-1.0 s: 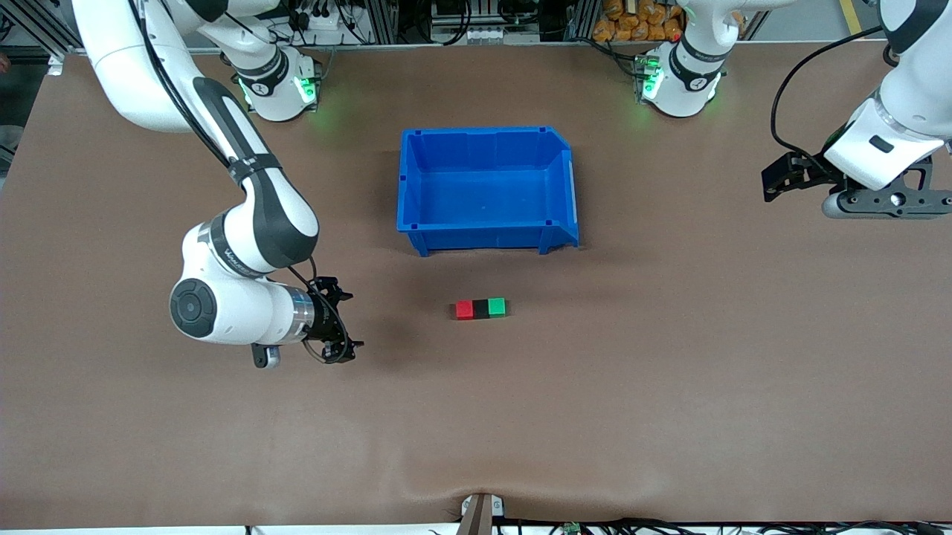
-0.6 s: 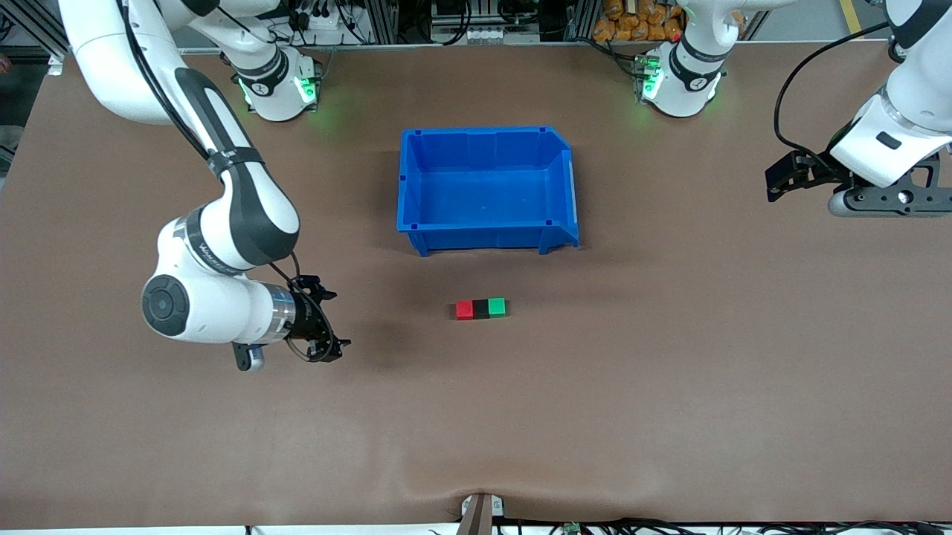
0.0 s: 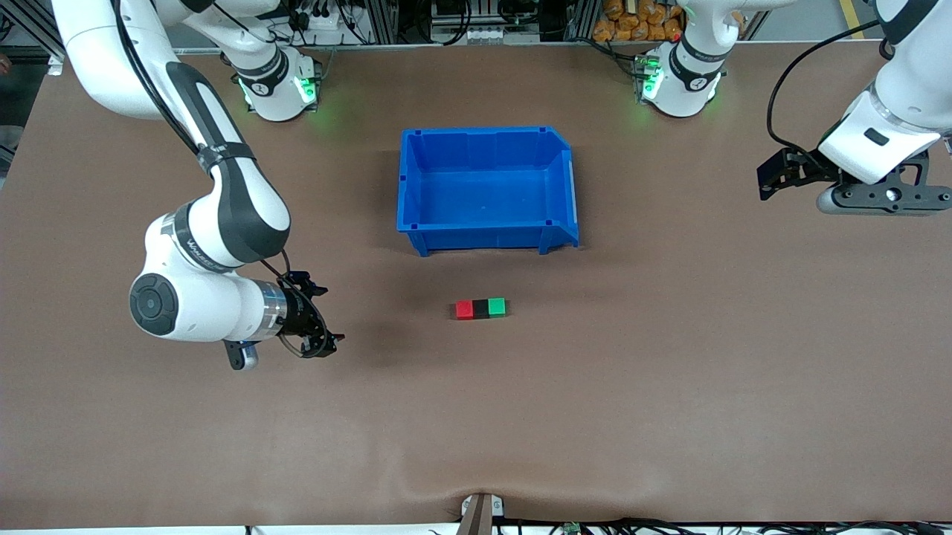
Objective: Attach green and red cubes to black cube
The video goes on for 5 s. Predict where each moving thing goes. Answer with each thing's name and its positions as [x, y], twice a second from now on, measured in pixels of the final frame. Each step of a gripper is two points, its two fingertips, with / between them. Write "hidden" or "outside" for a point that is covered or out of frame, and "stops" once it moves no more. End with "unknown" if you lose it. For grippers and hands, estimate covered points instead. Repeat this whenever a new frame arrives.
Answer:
left gripper: [265, 340]/[259, 314] [259, 342]/[251, 315] [223, 344]/[209, 318] [197, 346]/[178, 320] [173, 345]/[149, 323] [149, 344]/[119, 324] [126, 340]/[92, 324] [106, 331]/[70, 320] [85, 318]/[45, 310] [65, 302]/[23, 297] [45, 280]/[7, 276]

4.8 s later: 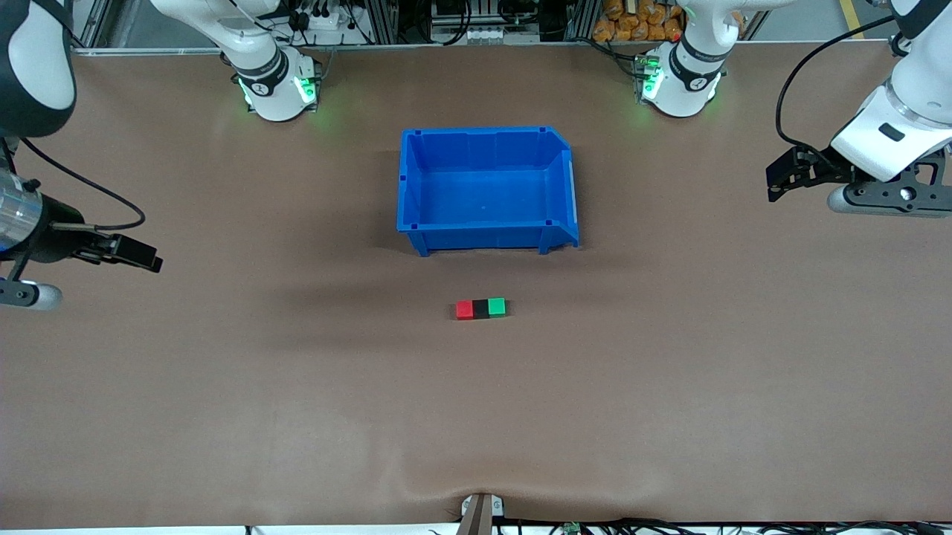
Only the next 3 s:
left gripper: [54, 291]/[12, 287] [34, 266]/[0, 263] outside outside outside outside outside
right gripper: [854, 199]/[900, 201] [846, 208]/[892, 211] [853, 196]/[899, 197] [858, 182]/[904, 184] [863, 169]/[909, 171] [867, 157]/[913, 160] [871, 149]/[917, 152]

